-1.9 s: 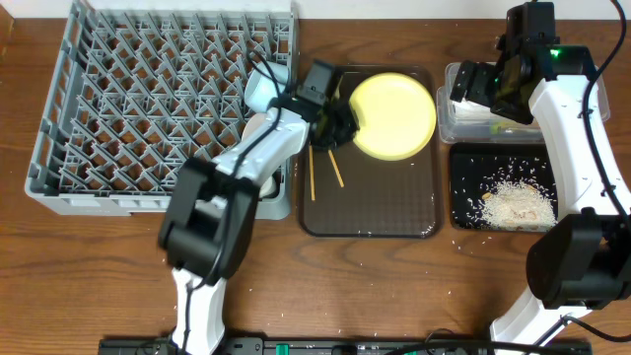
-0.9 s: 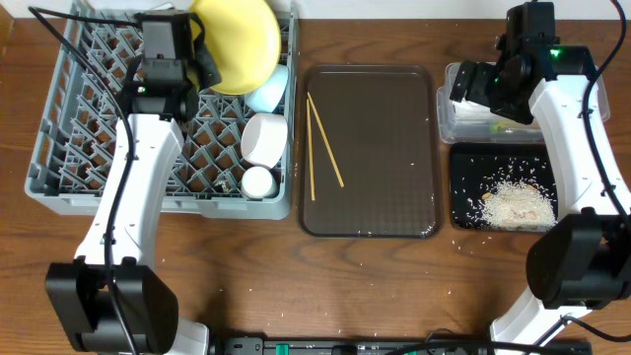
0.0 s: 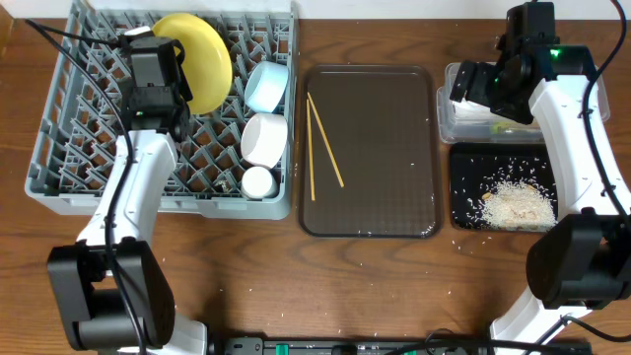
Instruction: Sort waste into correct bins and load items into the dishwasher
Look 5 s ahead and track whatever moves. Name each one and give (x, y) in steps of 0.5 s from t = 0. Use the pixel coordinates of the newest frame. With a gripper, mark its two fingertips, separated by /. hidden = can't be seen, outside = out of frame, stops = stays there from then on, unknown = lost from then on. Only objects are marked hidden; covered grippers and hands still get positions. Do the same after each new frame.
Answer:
yellow plate: (191, 63) (213, 81) stops
wooden chopstick: (325, 140) (325, 140) (325, 140) (325, 140) (325, 140) (320, 128) (300, 82) (232, 71) hidden (232, 121) (232, 121)
robot's left gripper: (147, 76)/(149, 76) (172, 73)/(195, 71) (206, 58)/(245, 57) (320, 132)/(354, 134) (330, 155)/(352, 152) (338, 161)/(341, 160) (336, 141)/(338, 141) (229, 113)/(231, 114) (217, 128)/(225, 130) (243, 121)/(270, 126) (316, 148)/(341, 152)

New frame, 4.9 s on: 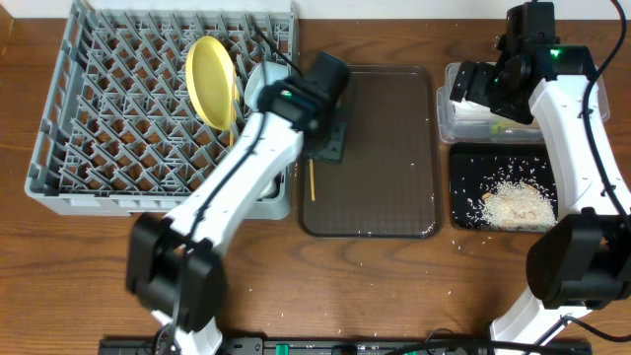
wooden chopstick: (311, 150) (311, 150) (318, 149) (325, 148) (331, 141) (287, 121) (239, 125) (229, 140) (230, 145) stops
robot's left gripper: (311, 143)/(337, 147) (315, 161)/(339, 164) (312, 163)/(335, 166) (325, 165)/(329, 165) (329, 165)/(331, 165) (296, 135)/(298, 135) (221, 130)/(223, 130) (204, 134)/(233, 136) (169, 150)/(216, 146) (145, 174)/(204, 167) (144, 183)/(204, 175)

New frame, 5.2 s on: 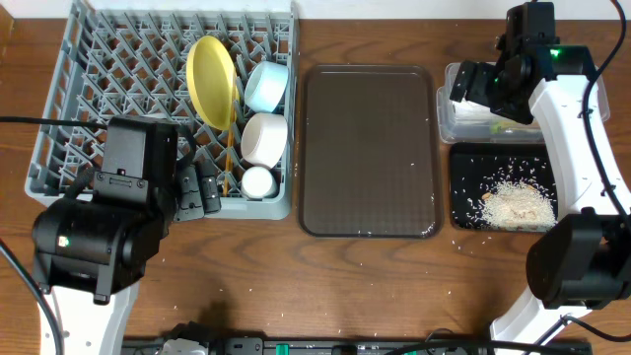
robot's left gripper: (140, 183)/(204, 174) (126, 170)/(187, 154) (130, 198)/(182, 178) (143, 211)/(190, 192) stops
robot's right gripper: (457, 91)/(504, 107) (457, 91)/(504, 107) (457, 91)/(504, 107) (457, 91)/(504, 107) (457, 91)/(504, 107) (457, 91)/(504, 107) (457, 91)/(504, 107) (457, 91)/(505, 107) (470, 61)/(529, 71) (488, 108)/(550, 114) (479, 178)/(537, 181)

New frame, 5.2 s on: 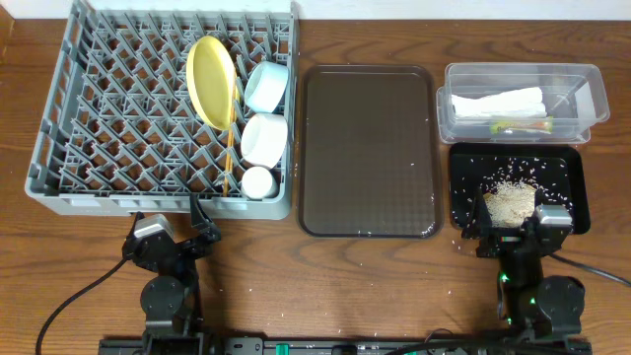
robot's right gripper: (478, 187)/(535, 190) (484, 190)/(542, 192) (481, 188)/(540, 188) (479, 189)/(538, 189) (456, 202)/(510, 198) (450, 205)/(504, 198) stops

